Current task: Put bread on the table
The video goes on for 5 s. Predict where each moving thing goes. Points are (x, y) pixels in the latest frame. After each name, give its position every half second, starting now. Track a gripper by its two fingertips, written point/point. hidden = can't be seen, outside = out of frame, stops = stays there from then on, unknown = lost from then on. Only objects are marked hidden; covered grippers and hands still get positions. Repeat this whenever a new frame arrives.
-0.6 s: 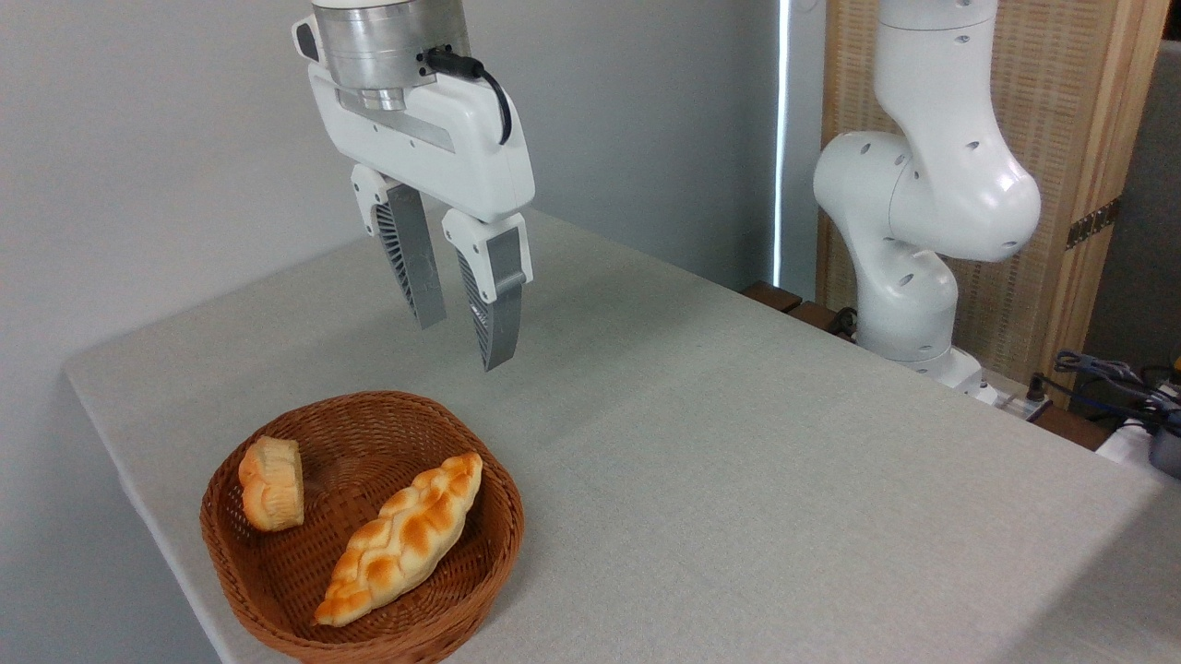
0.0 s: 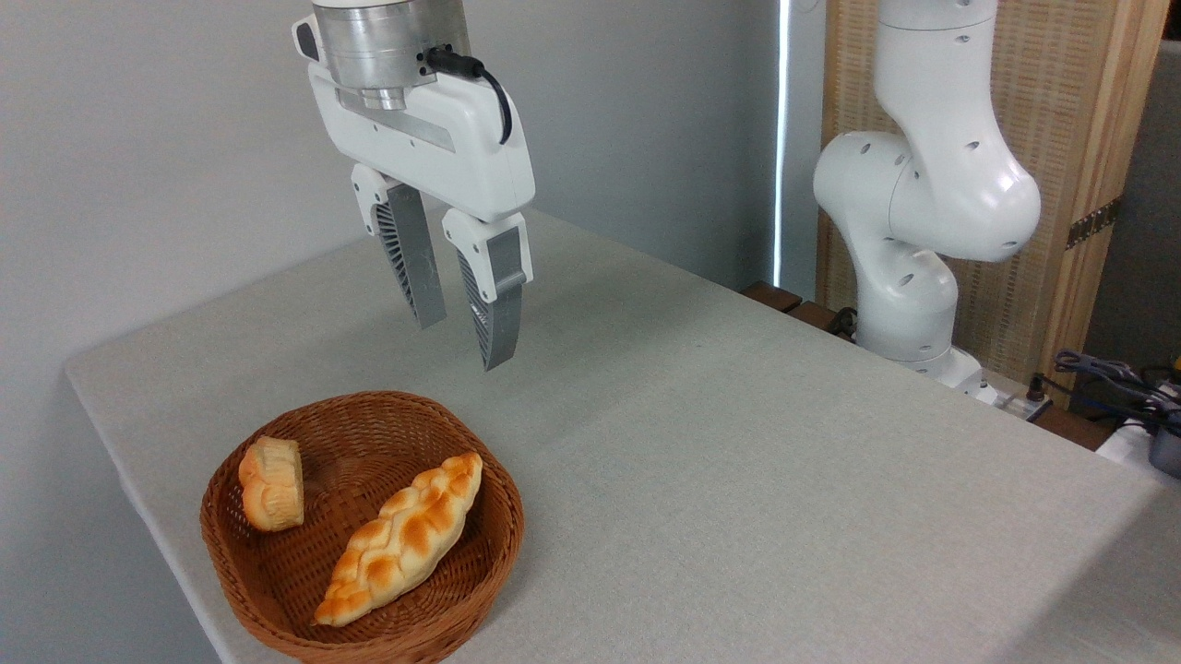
long braided bread loaf: (400, 540) (400, 540) (400, 540) (400, 541) (397, 542) (397, 543) (397, 543) (397, 542) (396, 542) (385, 527) (368, 502)
robot gripper: (432, 323)/(498, 365) (396, 332)/(458, 376) (372, 363)/(430, 410) (386, 459)/(440, 511) (377, 481)/(421, 532) (387, 505)/(424, 554) (393, 514)/(423, 554) (397, 518)/(418, 548) (400, 524)/(414, 542) (391, 511)/(401, 522) (373, 483)/(383, 494)

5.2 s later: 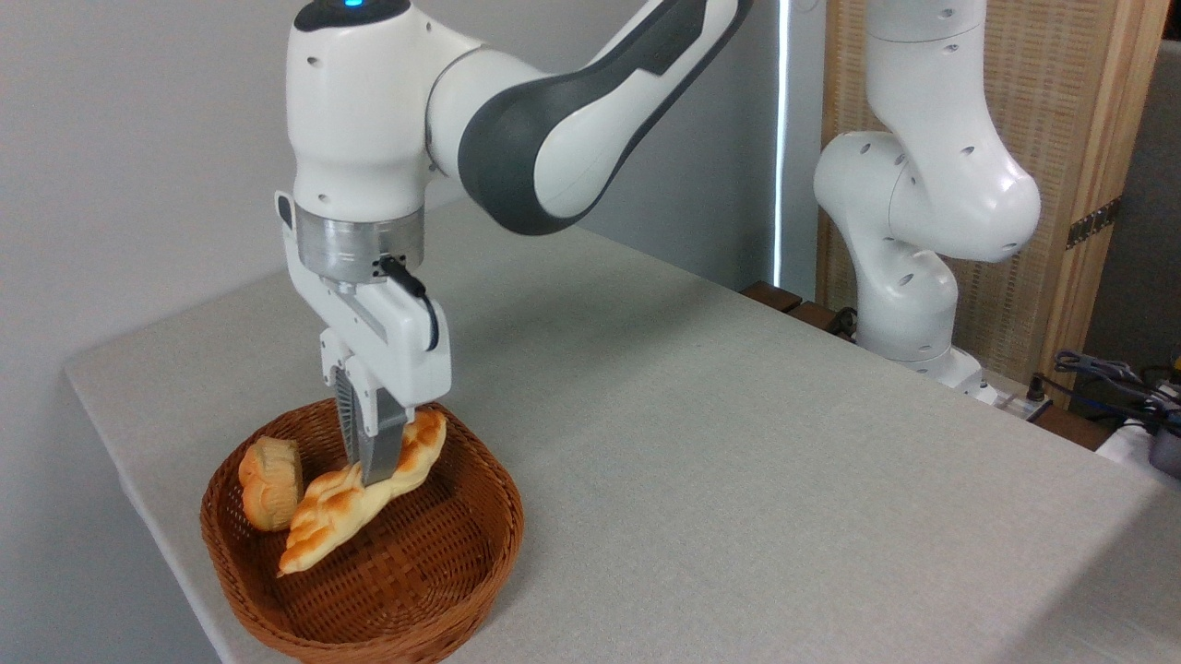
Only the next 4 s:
long braided bread loaf: (362, 492) (467, 406) (540, 357) (591, 383) (611, 409) stops
robot gripper: (365, 472)/(376, 483) (467, 385)/(478, 396) (537, 339)/(547, 350) (550, 329)/(571, 352) (509, 281)/(544, 318) (461, 253)/(507, 293) (426, 297)/(489, 328) (427, 307)/(497, 341) (428, 314)/(502, 349)

